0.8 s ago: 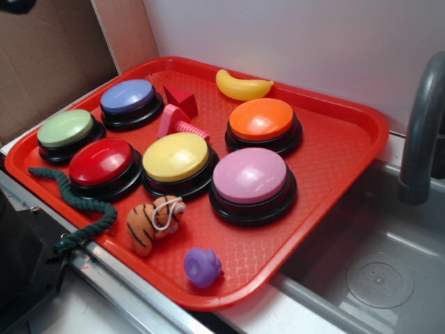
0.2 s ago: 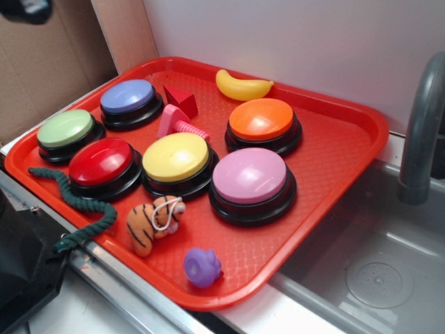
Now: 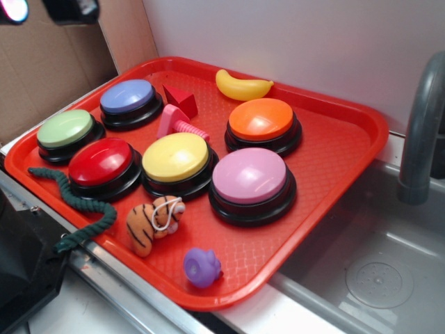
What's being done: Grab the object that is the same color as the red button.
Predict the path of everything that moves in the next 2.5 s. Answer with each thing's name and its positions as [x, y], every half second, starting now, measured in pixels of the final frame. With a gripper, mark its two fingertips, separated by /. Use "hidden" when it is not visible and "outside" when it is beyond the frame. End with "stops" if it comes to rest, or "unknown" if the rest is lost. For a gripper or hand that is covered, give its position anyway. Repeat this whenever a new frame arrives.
robot's right gripper: [26, 26]/[82, 24] [92, 50]/[152, 34] [136, 78]/[181, 54] [154, 108]/[192, 84] [170, 121]/[206, 97] [168, 115]/[194, 102]

